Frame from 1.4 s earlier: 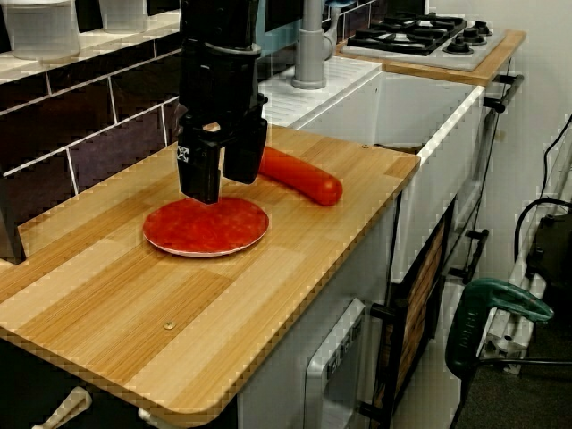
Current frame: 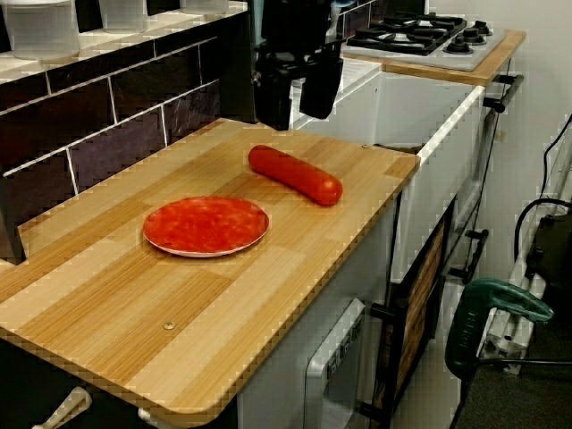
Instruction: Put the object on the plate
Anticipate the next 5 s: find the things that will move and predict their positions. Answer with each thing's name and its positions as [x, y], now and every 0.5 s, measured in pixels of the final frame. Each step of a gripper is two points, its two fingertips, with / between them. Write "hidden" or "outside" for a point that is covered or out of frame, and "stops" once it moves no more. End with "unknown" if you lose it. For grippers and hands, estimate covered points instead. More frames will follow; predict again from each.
red toy sausage: [296, 175] [294, 176] [293, 177] [285, 167] [278, 158] [265, 146] [230, 126] [198, 150] [200, 192] [205, 210] [213, 210]
black robot gripper: [274, 127]/[314, 116] [272, 152]/[309, 142] [269, 177]/[304, 167] [268, 174]/[301, 164] [268, 172]/[298, 160] [261, 167]/[290, 153] [228, 150]/[258, 133] [196, 174]/[227, 156] [196, 214]/[227, 195] [199, 229]/[231, 210] [204, 228]/[237, 208]

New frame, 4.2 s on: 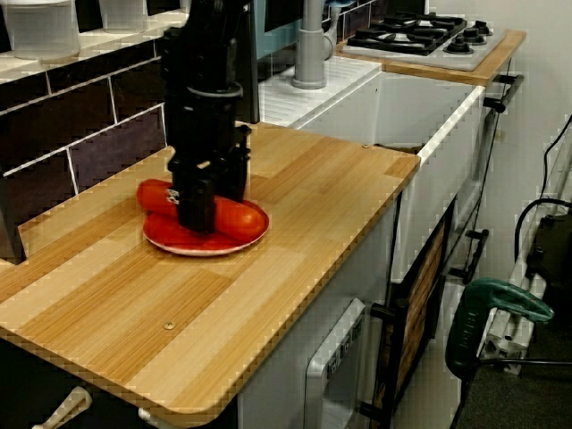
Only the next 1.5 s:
red toy sausage: [201, 209] [208, 210] [216, 211] [223, 212]
black robot gripper: [197, 230]/[227, 211] [201, 229]/[233, 209] [206, 227]/[240, 207] [211, 226]/[246, 205]

